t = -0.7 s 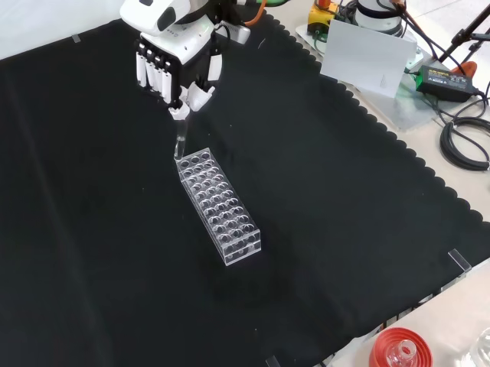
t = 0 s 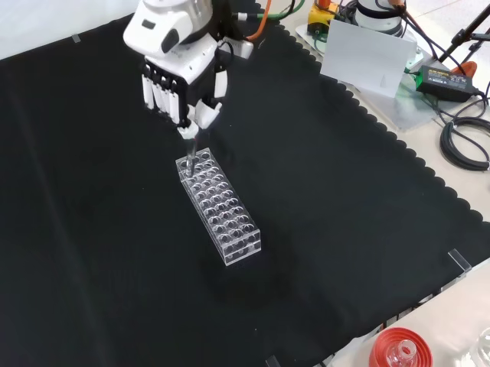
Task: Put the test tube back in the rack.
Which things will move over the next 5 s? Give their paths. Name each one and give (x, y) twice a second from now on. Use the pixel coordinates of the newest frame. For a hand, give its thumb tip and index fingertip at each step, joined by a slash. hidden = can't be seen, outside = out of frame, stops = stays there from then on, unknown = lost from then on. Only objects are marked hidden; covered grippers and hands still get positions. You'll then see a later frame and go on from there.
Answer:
clear test tube: (191, 153) (200, 168) (208, 183) (216, 198) (218, 202) (217, 203) (216, 205) (219, 207) (220, 209) (220, 213) (220, 217)
white five-fingered robot hand: (198, 121)/(190, 135) (205, 137)/(198, 151) (212, 154)/(206, 168) (219, 171)/(214, 185) (220, 176)/(215, 191) (220, 178)/(214, 192) (219, 179)/(212, 194) (221, 181)/(215, 196) (223, 183)/(216, 198) (224, 187)/(217, 202) (223, 192)/(216, 206)

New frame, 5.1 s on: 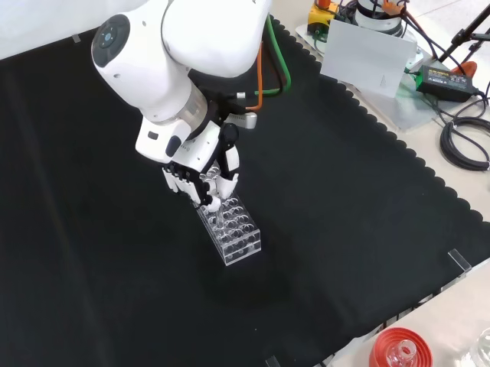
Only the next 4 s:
clear test tube: (219, 218) (217, 218) (217, 218) (221, 222) (224, 225) (227, 229) stops
white five-fingered robot hand: (222, 193)/(215, 207) (218, 194)/(211, 208) (218, 194)/(211, 208) (224, 199)/(218, 212) (227, 202)/(221, 216) (230, 207)/(224, 222) (233, 205)/(218, 225) (236, 203)/(211, 229) (238, 201)/(206, 232)

